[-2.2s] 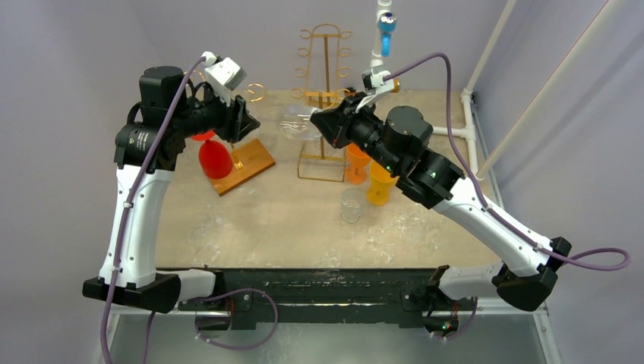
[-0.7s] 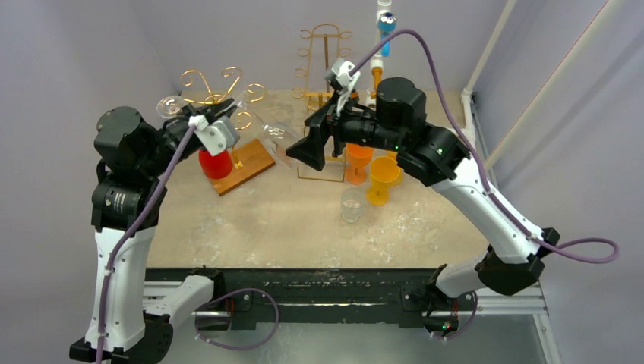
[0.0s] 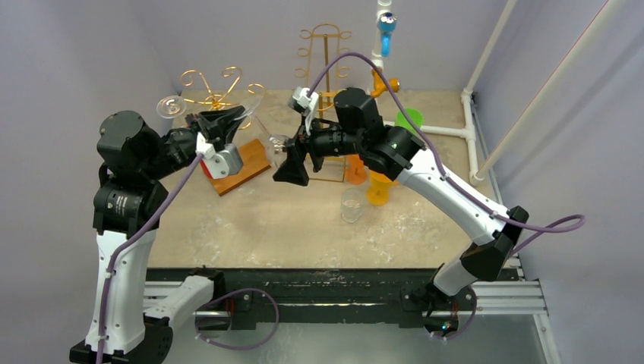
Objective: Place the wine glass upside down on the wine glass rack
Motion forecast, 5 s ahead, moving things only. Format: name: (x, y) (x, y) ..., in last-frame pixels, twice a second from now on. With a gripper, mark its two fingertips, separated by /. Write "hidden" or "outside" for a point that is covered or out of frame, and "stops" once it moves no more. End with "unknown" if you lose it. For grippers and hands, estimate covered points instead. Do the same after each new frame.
clear wine glass: (270, 135) (269, 127) (265, 127) (262, 127) (257, 128) (250, 134) (245, 138) stops
robot's left gripper: (244, 108)/(246, 112) (232, 90)/(254, 134) (214, 84)/(245, 126) (203, 81)/(239, 119) (200, 85)/(236, 120) (195, 83)/(232, 116) (187, 81)/(226, 110) (181, 78)/(222, 106) stops
robot's right gripper: (274, 175)/(285, 151) (271, 164)/(284, 147) (265, 158)/(281, 144) (259, 155)/(276, 142) (251, 154)/(267, 141) (244, 156)/(261, 143) (241, 162)/(257, 148) (241, 166)/(257, 152) stops

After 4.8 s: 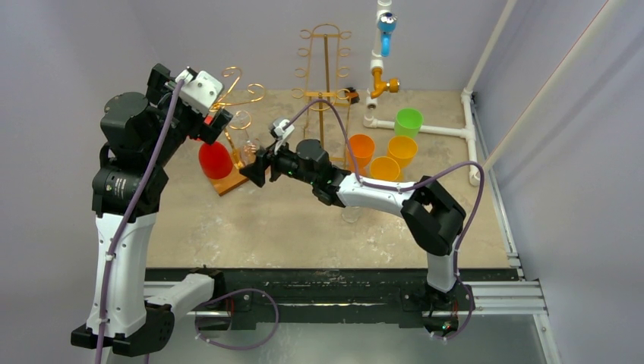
robot's left gripper: (181, 80)/(221, 108) (181, 81)/(221, 109) (180, 81)/(220, 109) (179, 83)/(219, 111) (182, 82)/(220, 109) (193, 72)/(229, 93) (185, 81)/(209, 91) (189, 84)/(212, 93) (194, 84)/(216, 93) (192, 75)/(216, 85) (204, 91)/(218, 97)
robot's right gripper: (241, 170)/(255, 156) (242, 168)/(257, 155) (242, 168)/(259, 155) (241, 168)/(260, 153) (253, 167)/(273, 150) (264, 131)/(286, 117) (258, 93)/(279, 86) (258, 85)/(276, 80) (252, 82)/(268, 78) (253, 83)/(269, 78) (249, 86)/(265, 81)

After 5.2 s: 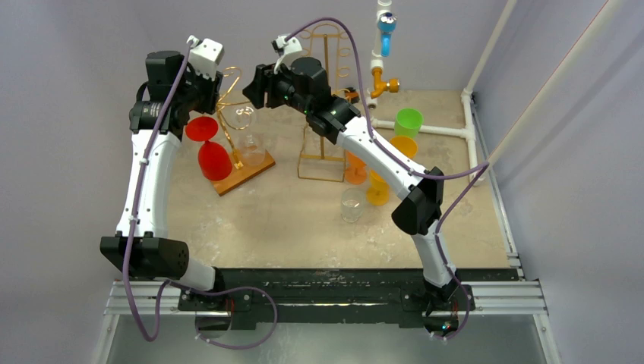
clear wine glass: (249, 138) (249, 137) (247, 138) (245, 142) (241, 146) (239, 147) (232, 153) (223, 162) (224, 164) (231, 171) (238, 172)
gold rack with wooden base: (227, 135) (227, 134) (227, 135) (227, 136) (226, 138) (226, 139) (224, 142) (221, 144) stops
red wine glass: (210, 150) (210, 147) (208, 148) (205, 151) (202, 153) (199, 152) (194, 157) (189, 160) (189, 163) (192, 171) (196, 179)
robot's left gripper: (206, 92)/(218, 97) (210, 92)/(216, 94) (210, 93)/(216, 95) (209, 96)/(214, 98) (209, 97)/(213, 99) (208, 96)/(213, 98) (207, 102)/(211, 104) (204, 108)/(207, 110) (204, 110)/(208, 111) (196, 105)/(214, 113) (199, 103)/(214, 110)
robot's right gripper: (244, 90)/(261, 85) (247, 89)/(263, 85) (249, 88)/(265, 84) (251, 94)/(265, 91) (255, 102)/(263, 100) (254, 112)/(258, 111) (250, 131)/(257, 129) (258, 117)/(276, 111) (245, 126)/(255, 123) (251, 122)/(254, 122) (255, 119)/(258, 119)

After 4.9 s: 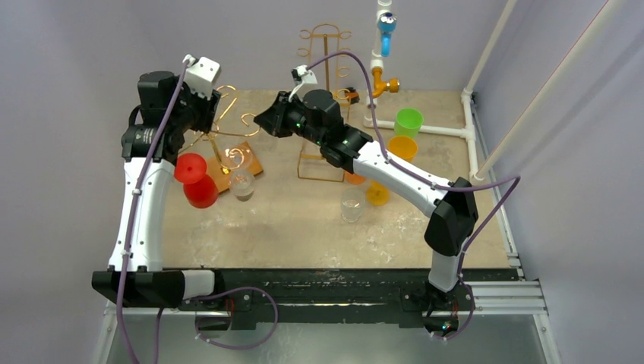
clear wine glass: (240, 173) (232, 169) (225, 163) (218, 157) (211, 151) (214, 152) (212, 152) (211, 151) (209, 151) (210, 152) (214, 155)
gold rack with wooden base: (217, 144) (218, 141) (220, 137) (222, 134) stops
red wine glass: (197, 181) (189, 168) (185, 156) (181, 145) (177, 133) (180, 135) (179, 134) (177, 133) (176, 134) (176, 137) (175, 140)
robot's left gripper: (198, 105)/(213, 112) (204, 91)/(217, 97) (213, 82)/(224, 87) (224, 80)/(235, 86) (223, 77)/(245, 89) (223, 78)/(248, 90) (225, 77)/(246, 88) (226, 78)/(245, 87) (226, 78)/(243, 86) (224, 78)/(246, 89) (217, 80)/(238, 89)
robot's right gripper: (255, 119)/(257, 119) (254, 120)/(256, 120) (247, 118)/(250, 118) (238, 118)/(250, 118) (249, 107)/(262, 108) (240, 99)/(252, 99) (244, 106)/(247, 106) (243, 113)/(249, 113) (241, 115)/(245, 116) (245, 114)/(245, 114) (246, 112)/(247, 112)

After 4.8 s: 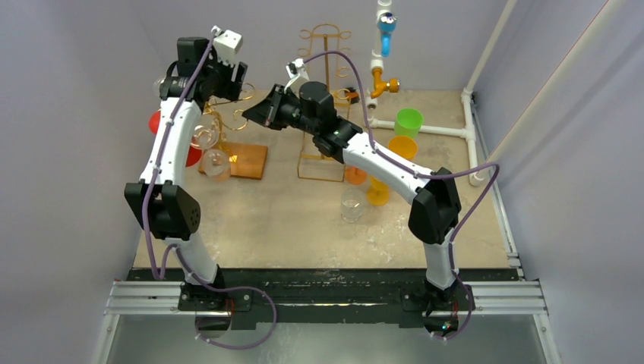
robot's left gripper: (218, 79)/(241, 89) (222, 80)/(228, 83) (213, 70)/(238, 80) (212, 68)/(242, 80) (210, 70)/(239, 81) (207, 72)/(223, 79) (207, 73)/(225, 82) (203, 62)/(218, 69) (203, 51)/(216, 56) (223, 68)/(231, 72) (210, 54)/(220, 59)

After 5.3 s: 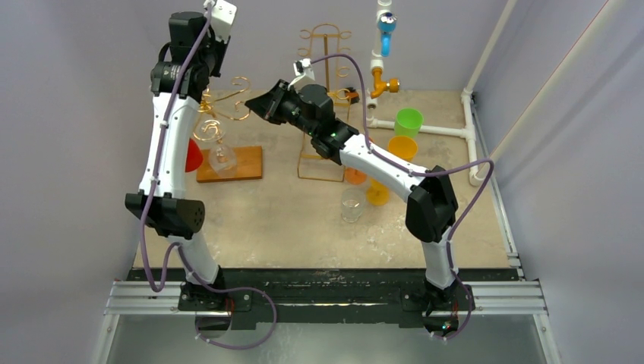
robot's left gripper: (206, 56)/(214, 60) (211, 66)/(218, 69) (209, 60)/(218, 64) (204, 62)/(210, 65) (197, 71)/(203, 74) (199, 69)/(205, 72) (202, 73)/(210, 76) (205, 79)/(209, 80) (209, 79)/(214, 80) (216, 81)/(220, 83) (217, 81)/(221, 82)
robot's right gripper: (248, 103)/(250, 103) (249, 105)/(251, 105) (249, 105)/(250, 106) (251, 103)/(253, 103) (252, 103)/(254, 104) (255, 101)/(260, 103) (255, 101)/(260, 103) (249, 98)/(254, 99) (243, 100)/(250, 102) (253, 103)/(261, 105) (247, 87)/(255, 90)

